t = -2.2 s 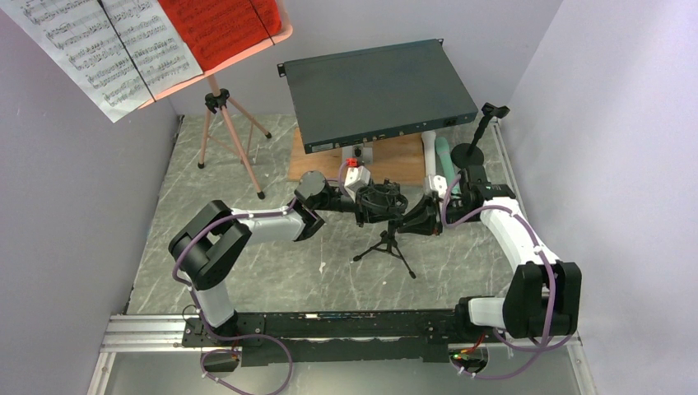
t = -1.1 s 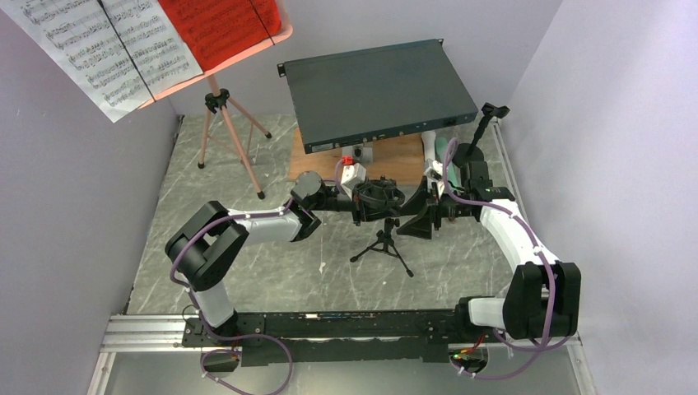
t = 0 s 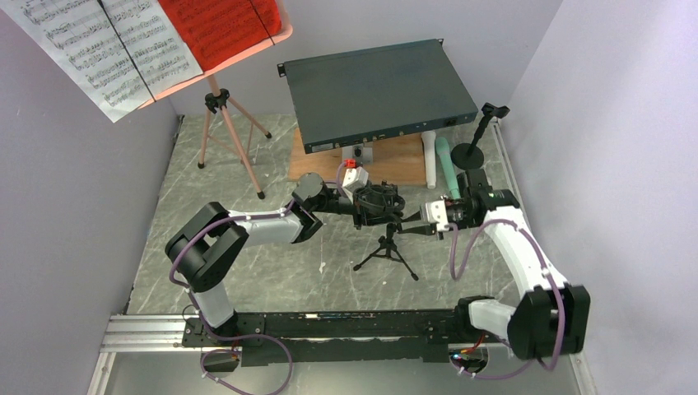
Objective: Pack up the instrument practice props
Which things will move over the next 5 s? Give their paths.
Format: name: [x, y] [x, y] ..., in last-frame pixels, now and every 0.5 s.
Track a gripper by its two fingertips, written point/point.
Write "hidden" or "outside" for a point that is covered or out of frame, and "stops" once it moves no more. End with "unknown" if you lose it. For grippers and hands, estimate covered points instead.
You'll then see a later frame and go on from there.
black mini tripod with shock mount: [385, 228] [383, 226] [383, 226] [383, 226] [384, 228] [386, 228] [389, 227] [395, 234] [398, 244] [399, 245] [406, 237]
robot's left gripper: [401, 217]/[401, 218] [400, 215]/[399, 215] [400, 215]/[400, 215] [400, 214]/[400, 215] [399, 219]/[399, 220] [396, 217]/[392, 237] [380, 216]/[381, 242] [364, 228]/[367, 254] [357, 226]/[360, 254] [349, 221]/[354, 251] [329, 225]/[337, 255]
robot's right gripper: [397, 229]/[397, 225] [403, 236]/[403, 209] [397, 231]/[398, 212] [393, 229]/[393, 224] [396, 233]/[396, 229] [397, 231]/[397, 226] [399, 228]/[400, 223] [409, 243]/[408, 227] [406, 242]/[405, 220] [397, 240]/[396, 228] [418, 227]/[418, 221]

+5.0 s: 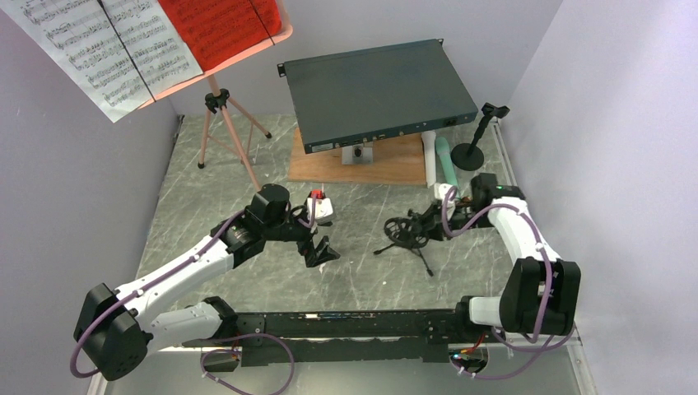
black mini tripod with shock mount: [406, 237] [456, 201] [482, 177] [477, 167] stops
pink music stand: [196, 71] [196, 71] [196, 71] [196, 71] [196, 71] [196, 71] [196, 71] [196, 71] [196, 71] [197, 72] [194, 87]
white sheet music: [106, 46] [106, 46] [106, 46] [106, 46] [106, 46] [106, 46] [106, 46] [106, 46] [106, 46] [106, 45] [94, 58]
red sheet music: [220, 26] [220, 26] [220, 26] [220, 26] [220, 26] [220, 26] [220, 26] [220, 26] [220, 26] [224, 28] [215, 40]
robot's left gripper: [332, 225]/[339, 255] [316, 222]/[327, 252] [314, 221]/[326, 250] [313, 219]/[325, 249] [312, 218]/[324, 248] [308, 215]/[323, 243] [261, 184]/[289, 196] [240, 178]/[265, 171] [233, 147]/[255, 145] [240, 141]/[242, 141] [236, 160]/[238, 159]
robot's right gripper: [410, 232]/[410, 226] [466, 206]/[469, 201] [496, 174]/[502, 171] [483, 170]/[489, 168] [485, 177]/[509, 169] [472, 202]/[496, 190] [436, 219]/[452, 202] [429, 227]/[443, 208] [423, 231]/[436, 209] stops

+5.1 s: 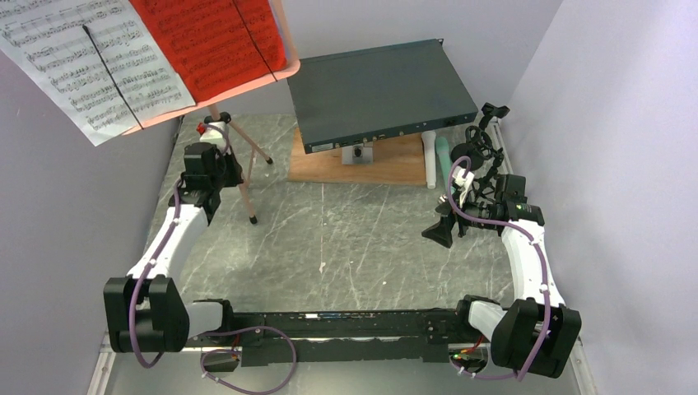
red sheet music: [213, 43] [212, 49] [213, 50] [214, 50] [214, 50] [214, 50] [215, 50] [216, 50] [219, 51] stops
robot's left gripper: [237, 168]/[240, 168] [243, 181]/[246, 181] [239, 190]/[260, 188] [246, 201]/[272, 198] [246, 145]/[272, 154] [202, 98]/[237, 91] [175, 94]/[212, 86] [190, 84]/[215, 78] [197, 82]/[209, 79] [206, 84]/[222, 79] [205, 88]/[215, 81]

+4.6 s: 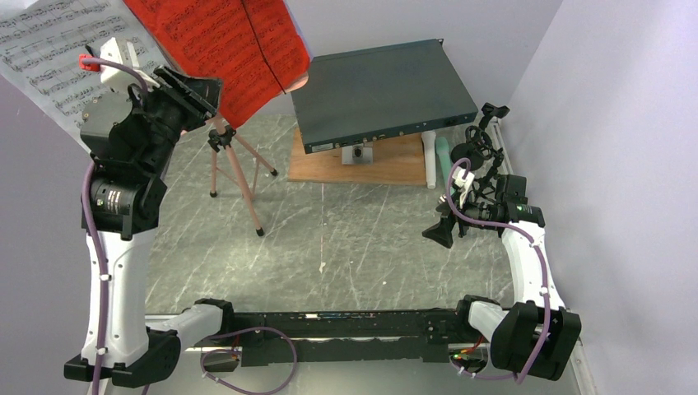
red sheet music: [224, 52] [224, 53] [225, 53] [224, 52] [224, 50] [219, 51] [209, 53] [198, 57] stops
lavender sheet music: [225, 49] [225, 50] [226, 50] [226, 50] [226, 49] [223, 48] [218, 49] [211, 52] stops
robot's left gripper: [206, 86]/[220, 79] [208, 88]/[217, 82] [210, 87]/[219, 81] [206, 94]/[219, 89] [202, 94]/[222, 86] [209, 87]/[209, 87] [191, 91]/[192, 91] [196, 106]/[202, 105] [181, 112]/[208, 103] [199, 113]/[217, 105] [208, 109]/[210, 108]

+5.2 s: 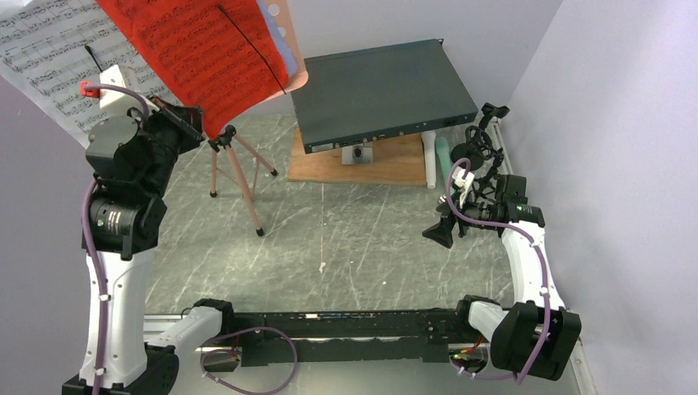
red sheet music: [199, 57] [192, 61] [178, 64] [165, 81] [205, 117] [297, 193] [330, 235] [358, 260] [365, 255] [368, 260] [374, 255]
lavender sheet music: [209, 52] [205, 55] [199, 57] [188, 62] [197, 62] stops
robot's left gripper: [200, 107]/[200, 107] [194, 115]/[194, 115] [188, 124]/[188, 124] [162, 148]/[162, 148] [147, 171]/[147, 171] [241, 168]/[241, 168] [302, 197]/[302, 197] [346, 225]/[346, 225] [348, 231]/[348, 231] [347, 237]/[347, 237] [354, 248]/[354, 248]
robot's right gripper: [423, 232]/[436, 209] [423, 232]/[436, 209] [423, 232]/[436, 209] [423, 232]/[436, 209] [423, 232]/[436, 209] [421, 240]/[431, 214] [418, 233]/[421, 199] [412, 257]/[412, 223] [410, 254]/[411, 221] [404, 249]/[405, 214] [400, 233]/[405, 210]

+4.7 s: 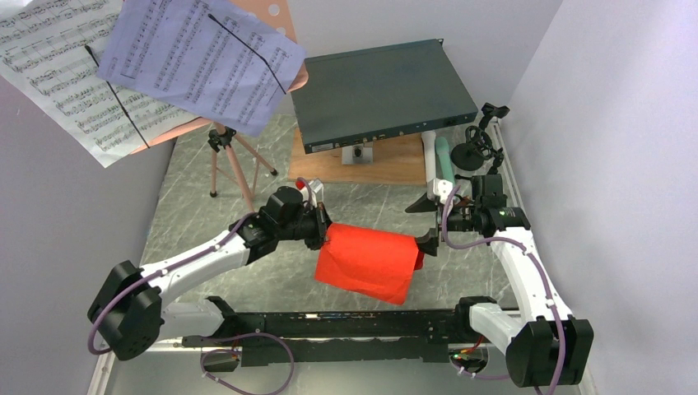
red sheet music: [369, 262] [379, 249] [387, 240] [415, 220] [422, 209] [426, 200] stops
robot's left gripper: [349, 242]/[349, 242] [355, 249]/[355, 249] [354, 251]/[355, 250] [334, 248]/[351, 246] [323, 239]/[343, 242] [317, 227]/[334, 242] [288, 193]/[311, 216] [259, 166]/[292, 175] [248, 153]/[284, 149] [232, 151]/[261, 142] [239, 138]/[266, 141]
robot's right gripper: [403, 243]/[405, 211] [400, 229]/[405, 208] [406, 214]/[406, 214] [431, 209]/[431, 208] [434, 194]/[434, 193] [438, 189]/[454, 175] [428, 210]/[449, 188] [413, 238]/[424, 211] stops

